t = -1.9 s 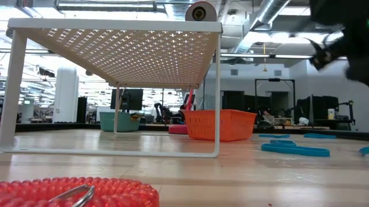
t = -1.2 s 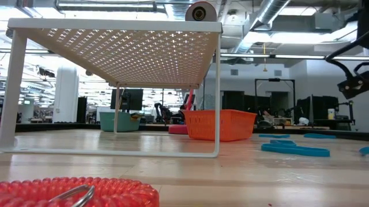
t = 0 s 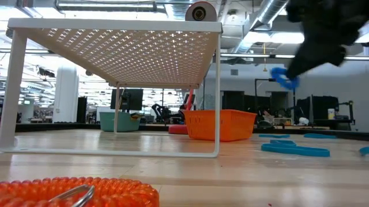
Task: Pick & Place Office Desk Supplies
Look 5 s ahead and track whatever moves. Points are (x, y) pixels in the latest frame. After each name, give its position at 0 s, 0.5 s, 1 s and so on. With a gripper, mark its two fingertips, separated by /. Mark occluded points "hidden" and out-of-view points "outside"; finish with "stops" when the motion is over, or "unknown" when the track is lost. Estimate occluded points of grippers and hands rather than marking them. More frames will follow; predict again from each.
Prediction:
blue coiled wristband: (285, 78) (227, 89) (232, 97) (233, 97) hidden hidden hidden hidden hidden hidden hidden
robot's left gripper: outside outside outside outside outside outside outside outside outside outside (47, 74)/outside
robot's right gripper: (286, 77)/(286, 77) (228, 85)/(228, 85) (234, 93)/(234, 93) (232, 90)/(233, 91) (228, 87)/(232, 90) (266, 94)/(269, 98) outside/(295, 11) outside outside outside outside

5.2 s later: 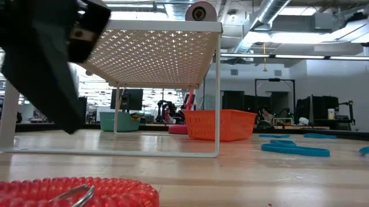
red coiled keychain: (76, 194) (76, 194) (74, 157) hidden hidden hidden hidden hidden (222, 51) (228, 81) hidden
robot's left gripper: (87, 128)/outside (83, 124)/outside outside outside outside outside outside outside outside outside outside
robot's right gripper: outside outside outside outside outside outside outside outside (215, 26)/(215, 26) (230, 79)/(230, 79) (231, 117)/(231, 117)

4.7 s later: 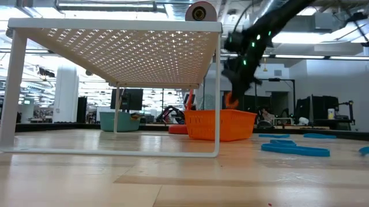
blue rubber band: (320, 136) (320, 136) (320, 136) (320, 136) (320, 136) (320, 136) (313, 133) (296, 116) (257, 92) (239, 102) hidden
robot's right gripper: (232, 100)/(232, 100) (229, 117)/(230, 117) (231, 102)/(237, 102) (282, 114)/(288, 114) (298, 126)/(306, 126) (306, 139)/(313, 138) (306, 136)/(307, 136) (285, 106)/(285, 106) (247, 70)/(247, 70) (230, 93)/(230, 93) (229, 89)/(232, 92)

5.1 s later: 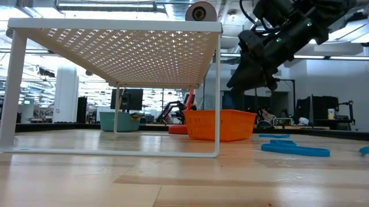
blue rubber band: (274, 136) (274, 136) (274, 136) (276, 136) (277, 136) (278, 136) (280, 136) (280, 136) (277, 135) (270, 135) (262, 135)
robot's right gripper: (228, 87)/(232, 91) (253, 103)/(259, 105) (273, 122)/(280, 122) (278, 136)/(285, 136) (286, 140)/(286, 140) (273, 128)/(273, 128) (280, 116)/(281, 116) (287, 126)/(299, 127) (284, 138)/(294, 139) (284, 140)/(284, 140) (276, 131)/(277, 131)

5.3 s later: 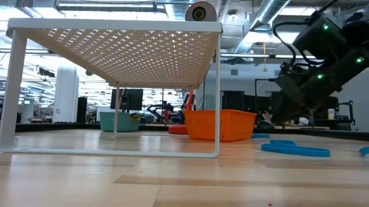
blue rubber band: (258, 136) (256, 136) (254, 136) (255, 136) (258, 136) (261, 136) (260, 136) (259, 136) (258, 135) (249, 126) (240, 116)
robot's right gripper: (272, 121)/(274, 121) (264, 127)/(273, 129) (258, 141)/(265, 142) (262, 141)/(262, 141) (277, 127)/(277, 127) (270, 127)/(276, 128) (266, 142)/(274, 141) (264, 142)/(265, 142) (265, 139)/(265, 139) (270, 112)/(270, 112) (257, 79)/(257, 79)

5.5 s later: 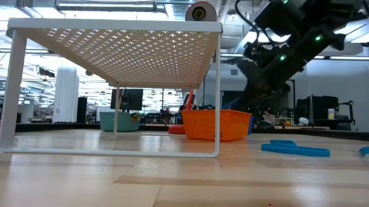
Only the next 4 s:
blue rubber band: (283, 143) (283, 143) (283, 143) (283, 142) (284, 142) (291, 121) (276, 77) (239, 74) (236, 93)
robot's right gripper: (240, 104)/(240, 104) (234, 96)/(240, 97) (262, 102)/(269, 107) (269, 136)/(278, 138) (274, 149)/(282, 148) (283, 132)/(283, 132) (256, 76)/(256, 76) (219, 71)/(219, 71) (219, 96)/(219, 96)

